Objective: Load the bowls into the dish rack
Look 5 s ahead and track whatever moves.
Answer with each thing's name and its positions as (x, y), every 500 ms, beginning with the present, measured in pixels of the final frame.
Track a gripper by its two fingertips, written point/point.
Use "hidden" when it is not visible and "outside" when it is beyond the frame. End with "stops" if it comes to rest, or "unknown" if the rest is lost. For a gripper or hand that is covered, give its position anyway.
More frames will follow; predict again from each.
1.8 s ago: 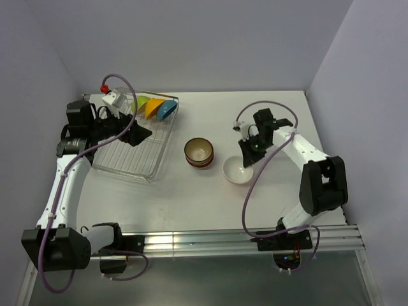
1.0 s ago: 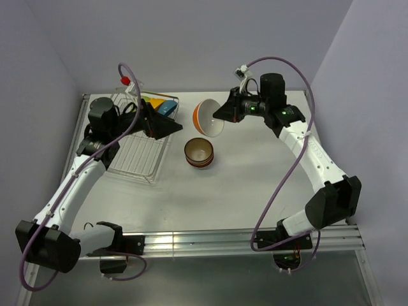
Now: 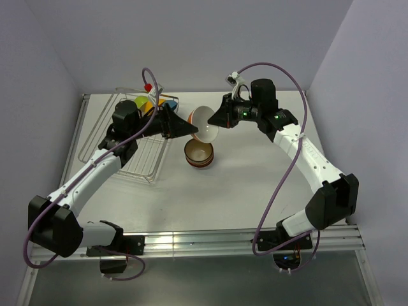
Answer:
orange bowl with white interior: (203, 124) (192, 120) (156, 101) (120, 82) (121, 90) (124, 94) (126, 96) (127, 97) (128, 100) stops
robot's left gripper: (193, 130)/(198, 129) (181, 125)/(187, 123) (123, 83)/(135, 86) (112, 86)/(124, 94) (115, 94)/(126, 102) (115, 97)/(125, 106) (117, 97)/(127, 106) (118, 97)/(127, 107) (116, 95)/(127, 106) (116, 90)/(125, 97) (117, 88)/(127, 95)
robot's right gripper: (208, 121)/(208, 121) (200, 124)/(212, 118) (208, 128)/(220, 120) (209, 135)/(220, 127) (209, 137)/(220, 129) (208, 138)/(219, 131) (208, 138)/(220, 131) stops

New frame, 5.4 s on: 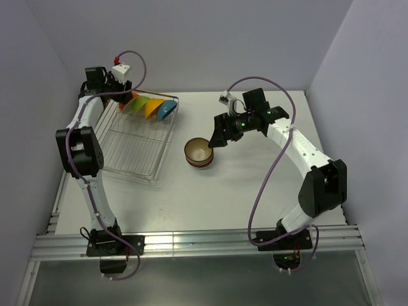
dark brown bowl with tan interior: (199, 151) (199, 151) (199, 151) (199, 151) (199, 151) (199, 150) (200, 149) (198, 124) (197, 116) (190, 122) (177, 127)
robot's left gripper: (123, 91)/(132, 97) (113, 86)/(132, 92) (100, 78)/(123, 87) (118, 116)/(136, 120) (120, 119)/(136, 121) (121, 120)/(137, 122) (121, 121)/(137, 122) (129, 127)/(140, 122) (151, 129)/(166, 131) (169, 124)/(185, 126) (163, 126)/(181, 128)
robot's right gripper: (209, 146)/(220, 140) (210, 143)/(222, 137) (198, 155)/(210, 140) (193, 173)/(197, 157) (194, 166)/(196, 161) (193, 161)/(193, 161) (194, 158)/(194, 158) (189, 128)/(189, 127) (192, 112)/(193, 112) (187, 110)/(187, 110) (172, 116)/(172, 117)

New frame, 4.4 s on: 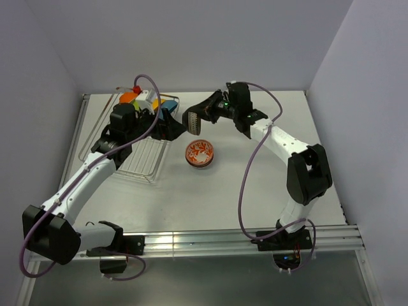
dark brown bowl with tan interior: (192, 121) (179, 127) (172, 129) (170, 130) (167, 131) (164, 132) (152, 132) (127, 131) (120, 134) stops
robot's left gripper: (170, 124)/(186, 127) (164, 126)/(182, 128) (162, 127)/(180, 130) (162, 129)/(179, 131) (158, 131)/(175, 133) (158, 132)/(173, 133) (146, 131)/(162, 131) (120, 130)/(137, 130) (109, 132)/(126, 137) (108, 131)/(123, 138) (108, 129)/(121, 138)
robot's right gripper: (189, 110)/(189, 110) (172, 116)/(173, 116) (171, 117)/(171, 118) (168, 118)/(168, 119) (163, 120)/(163, 121) (162, 120)/(162, 121) (155, 114)/(159, 125) (159, 108)/(168, 124) (182, 107)/(193, 118) (191, 110)/(202, 121) (193, 111)/(204, 121)

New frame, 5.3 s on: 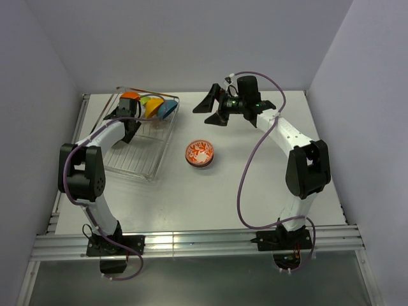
white bowl with orange floral pattern: (199, 153) (199, 153) (199, 153) (199, 153) (199, 153) (199, 153) (199, 153) (198, 153) (196, 145) (191, 123) (187, 112)
robot's left gripper: (108, 129)/(121, 138) (107, 126)/(126, 138) (113, 131)/(131, 142) (109, 129)/(128, 139) (107, 121)/(126, 131) (117, 89)/(140, 97) (135, 120)/(154, 124) (135, 125)/(153, 130) (135, 126)/(154, 131) (144, 127)/(158, 132) (156, 139)/(160, 140)
robot's right gripper: (194, 111)/(205, 121) (194, 114)/(206, 123) (195, 115)/(206, 124) (196, 113)/(208, 120) (198, 114)/(211, 120) (212, 133)/(227, 129) (208, 153)/(218, 149) (209, 149)/(210, 148) (207, 148)/(207, 148) (204, 117)/(204, 117) (195, 113)/(195, 113)

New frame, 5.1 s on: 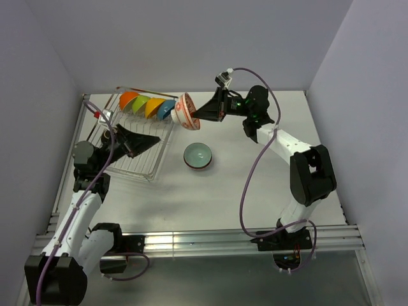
white bowl with orange floral pattern: (186, 112) (173, 127) (172, 131) (173, 133) (169, 130) (157, 122) (139, 122) (122, 132) (117, 147) (115, 153) (111, 154)
robot's left gripper: (157, 139)/(159, 137) (164, 136)/(159, 138) (166, 138)/(162, 139) (166, 139)/(163, 140) (163, 137)/(161, 138) (153, 131)/(152, 130) (125, 121)/(131, 118) (109, 134)/(119, 131) (105, 145)/(115, 144) (104, 150)/(115, 150) (102, 153)/(113, 153)
robot's right gripper: (192, 115)/(192, 115) (179, 127)/(179, 127) (176, 133)/(176, 133) (177, 133)/(177, 133) (173, 135)/(173, 137) (174, 132)/(176, 137) (183, 132)/(191, 136) (186, 138)/(195, 141) (187, 141)/(196, 143) stops

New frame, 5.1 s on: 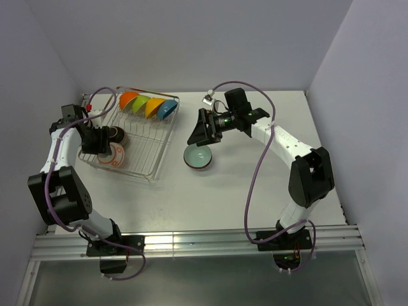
robot's left gripper: (99, 153)/(111, 153) (94, 154)/(105, 154) (93, 153)/(105, 153) (87, 146)/(108, 146) (100, 117)/(123, 123) (110, 120)/(132, 126) (111, 122)/(133, 127) (112, 124)/(133, 129) (116, 124)/(136, 129) stops
robot's right gripper: (187, 143)/(196, 145) (188, 143)/(197, 145) (189, 145)/(198, 146) (192, 146)/(203, 145) (209, 146)/(219, 143) (208, 151)/(215, 148) (207, 151)/(209, 150) (206, 150)/(206, 150) (204, 147)/(204, 147) (212, 151)/(212, 151) (211, 146)/(211, 146)

